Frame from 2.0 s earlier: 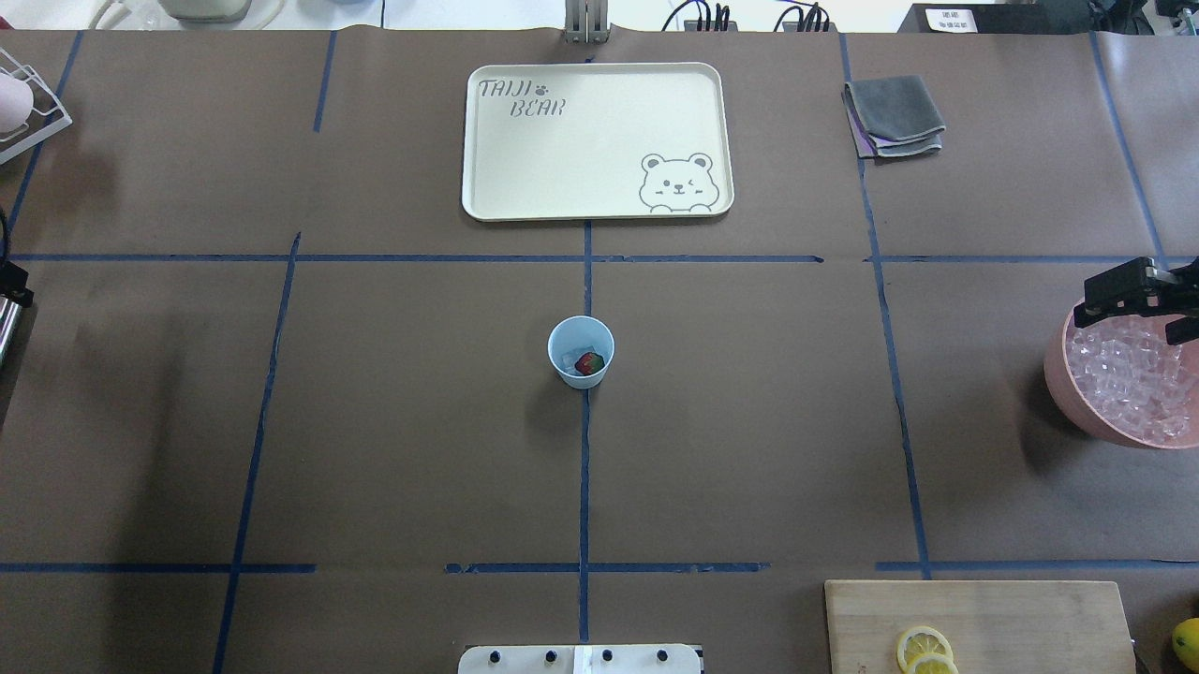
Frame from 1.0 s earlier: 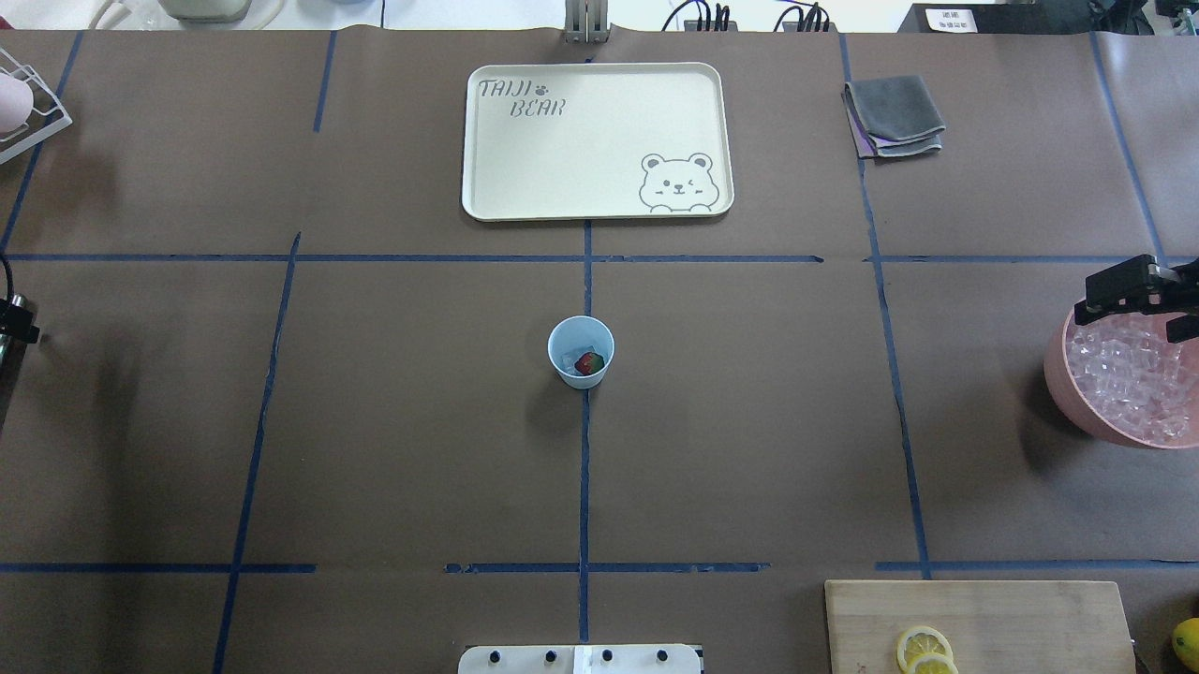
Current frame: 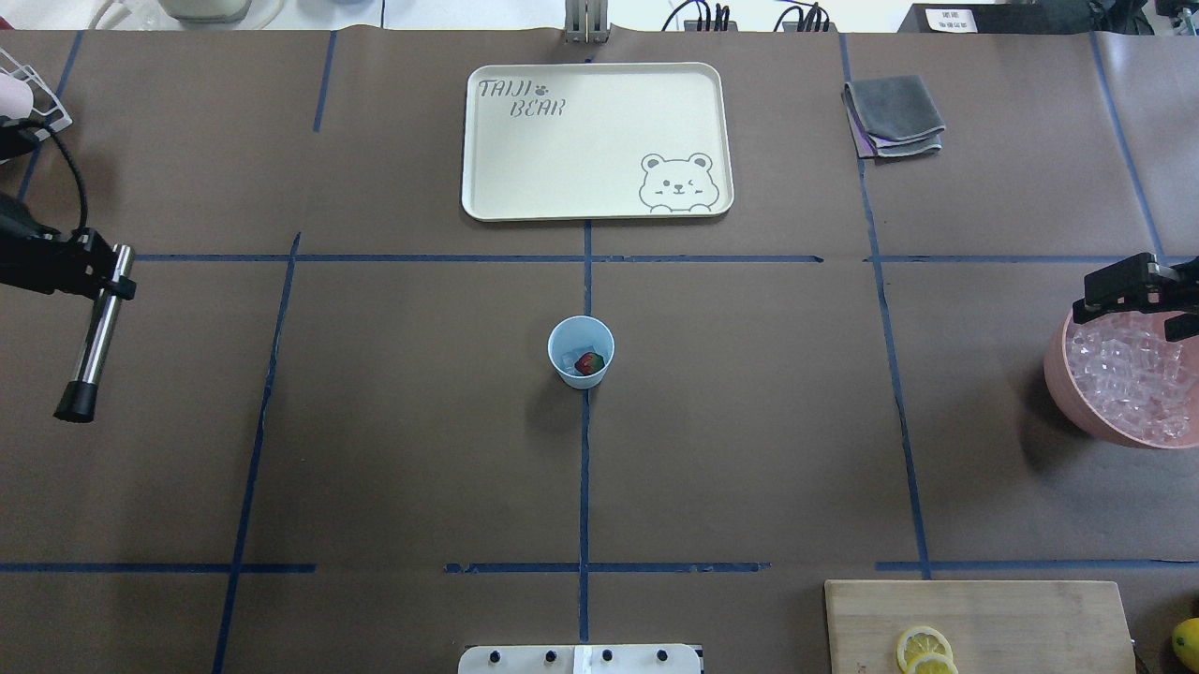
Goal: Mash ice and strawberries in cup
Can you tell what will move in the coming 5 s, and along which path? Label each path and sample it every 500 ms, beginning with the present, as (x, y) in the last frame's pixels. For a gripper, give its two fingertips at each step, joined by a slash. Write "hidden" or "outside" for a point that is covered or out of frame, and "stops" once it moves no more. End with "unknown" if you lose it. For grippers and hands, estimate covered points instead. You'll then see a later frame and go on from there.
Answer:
steel muddler with black tip: (97, 333) (311, 340) (506, 357) (566, 321) (589, 274) (583, 263) (590, 281) (597, 294) (603, 301) (605, 294) (606, 287)
robot's left gripper: (121, 293)/(139, 290) (326, 288)/(345, 285) (517, 302)/(537, 305) (590, 247)/(610, 253) (586, 205)/(608, 214) (580, 211)/(603, 222) (587, 233)/(610, 247) (593, 243)/(616, 258) (602, 252)/(624, 266) (595, 261)/(616, 274) (609, 236)/(632, 251)

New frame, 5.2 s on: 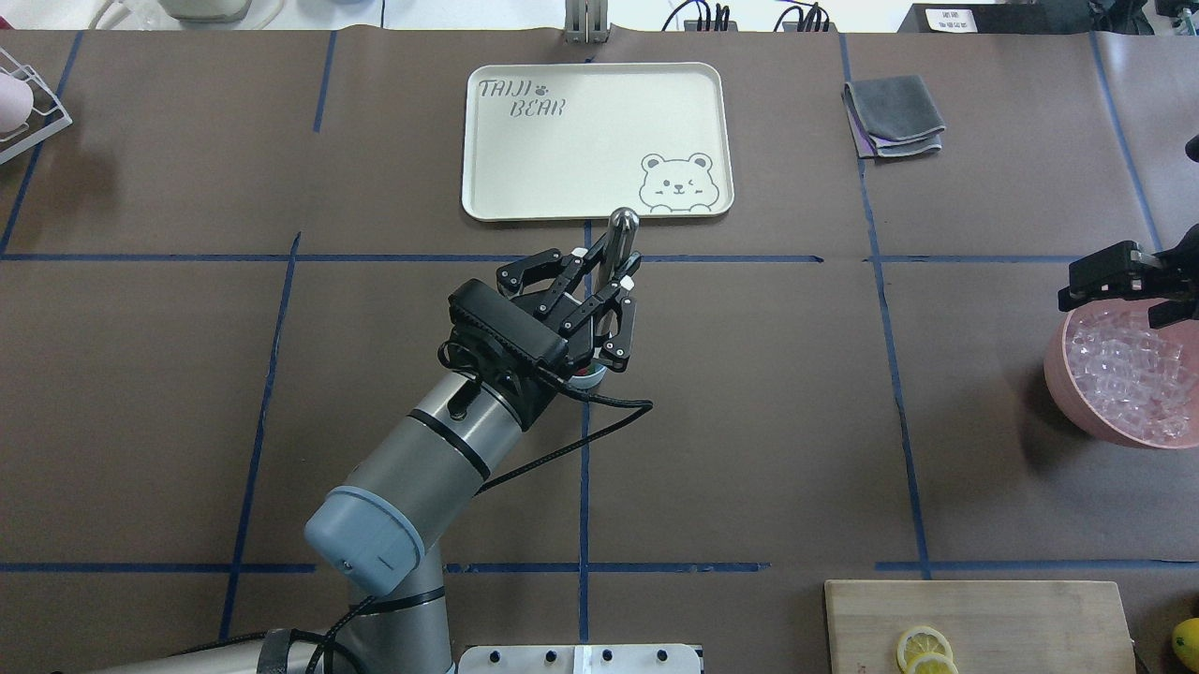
steel muddler with black tip: (607, 285) (555, 273) (504, 261) (393, 246) (177, 273) (26, 315) (2, 333) stops
robot's left gripper: (616, 220)/(641, 236) (599, 187)/(626, 206) (512, 225)/(537, 242) (365, 188)/(388, 200) (137, 219)/(161, 223) (26, 291)/(50, 293) (5, 321)/(28, 322) outside/(16, 336) outside/(19, 337) outside/(21, 336) outside/(30, 336)

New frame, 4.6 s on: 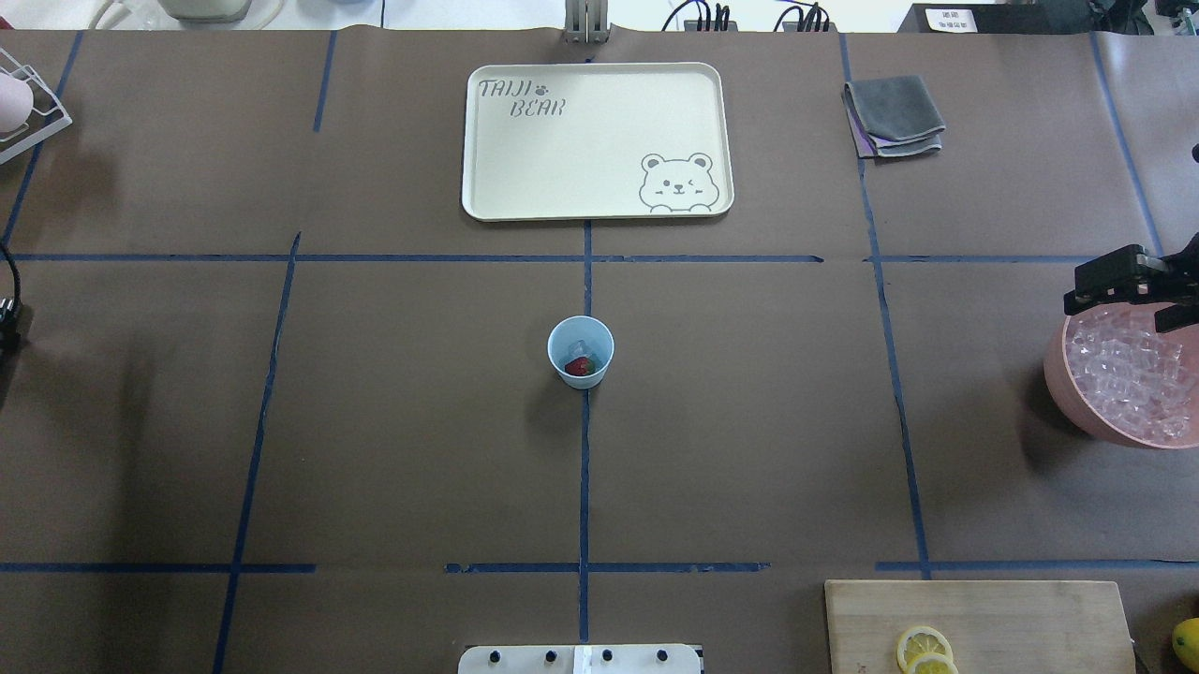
robot's left gripper: outside/(22, 336) outside/(32, 334) outside/(31, 308) outside outside outside outside outside outside outside outside
robot's right gripper: (1069, 307)/(1153, 323) (1069, 307)/(1153, 323) (1106, 321)/(1192, 335) outside outside outside outside outside outside outside outside

